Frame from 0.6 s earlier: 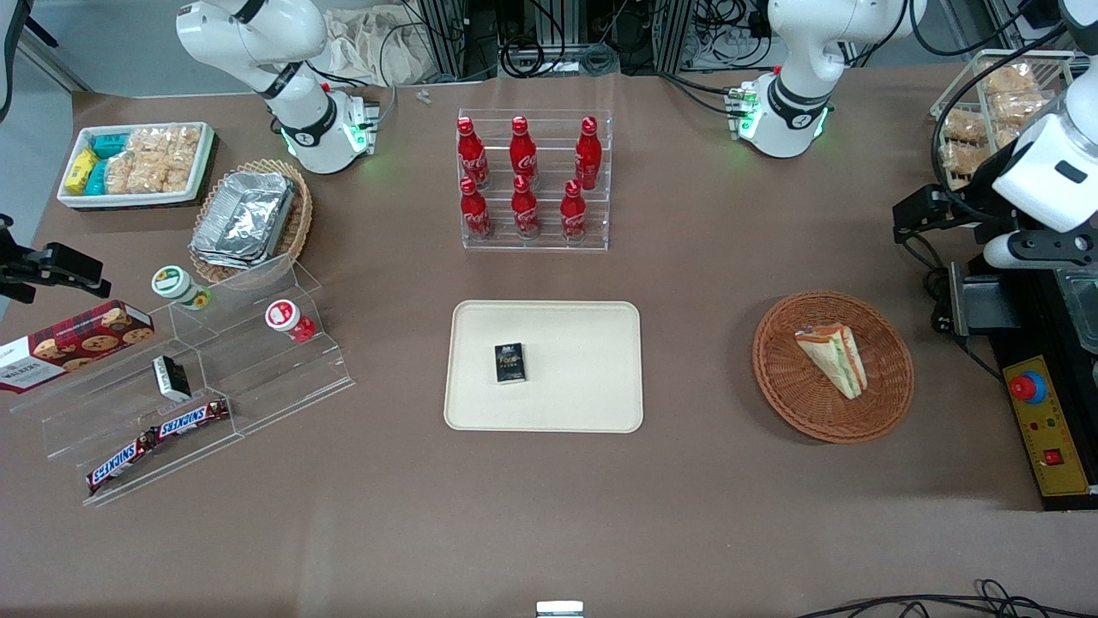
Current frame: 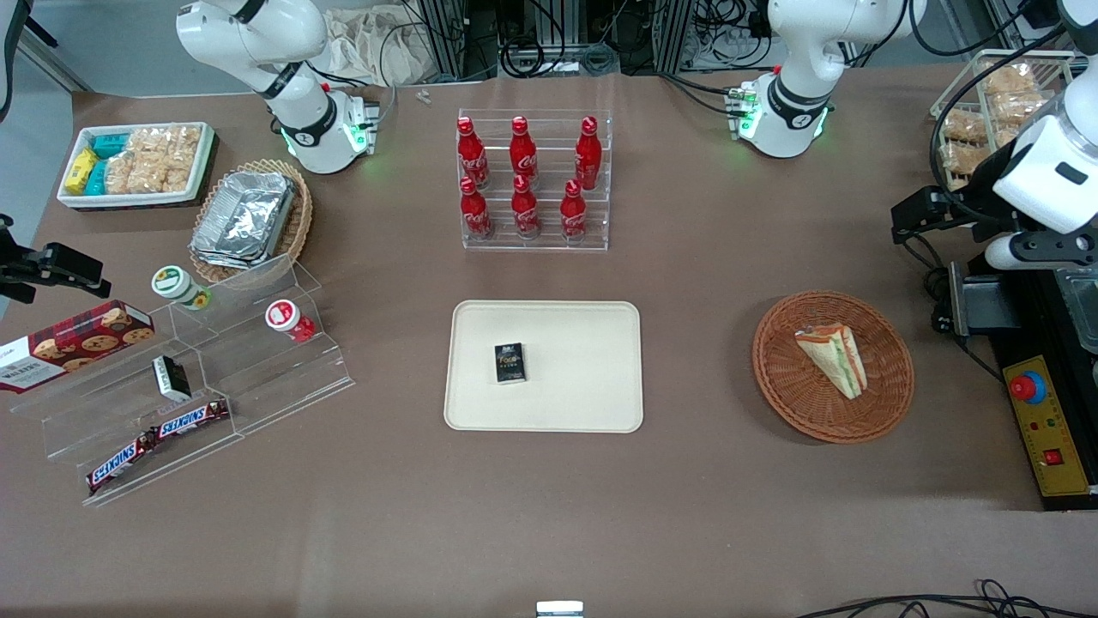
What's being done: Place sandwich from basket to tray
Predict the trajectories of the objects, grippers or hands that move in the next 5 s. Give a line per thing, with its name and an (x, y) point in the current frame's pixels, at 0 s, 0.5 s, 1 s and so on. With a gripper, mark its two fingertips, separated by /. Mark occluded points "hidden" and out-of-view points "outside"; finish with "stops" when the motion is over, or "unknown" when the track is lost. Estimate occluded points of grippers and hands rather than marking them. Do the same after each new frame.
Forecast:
gripper: (896, 249)/(968, 247) (892, 249)/(962, 243) (881, 258)/(943, 240) (866, 288)/(918, 263) (854, 316)/(898, 288) (837, 333)/(876, 306) (826, 349)/(865, 324) (828, 360)/(866, 336) (825, 366)/(862, 342) (824, 368)/(854, 348) (833, 364)/(843, 357)

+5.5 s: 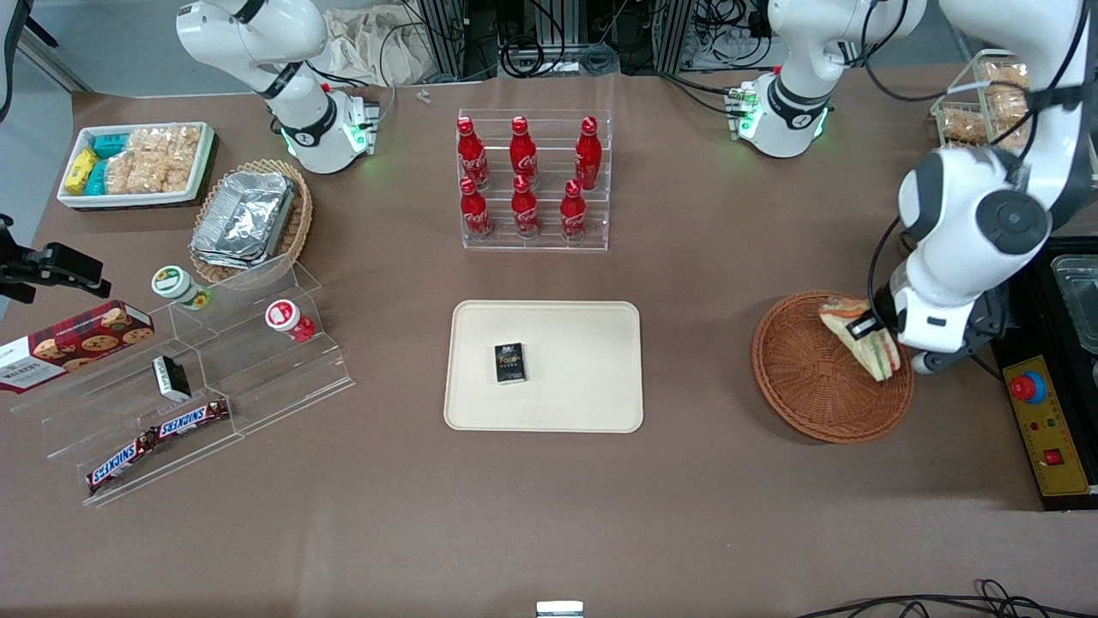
wrapped triangular sandwich: (863, 338) (813, 316) (721, 319) (655, 338) (630, 352) (622, 361) stops
gripper: (861, 340)/(869, 335) (809, 314)/(819, 311) (713, 308)/(722, 307) (646, 328)/(656, 328) (624, 343)/(635, 344) (617, 352)/(628, 354) (609, 359)/(635, 361) (598, 363)/(644, 366) (630, 376)/(684, 375) (711, 356)/(770, 346) (778, 304)/(844, 300)

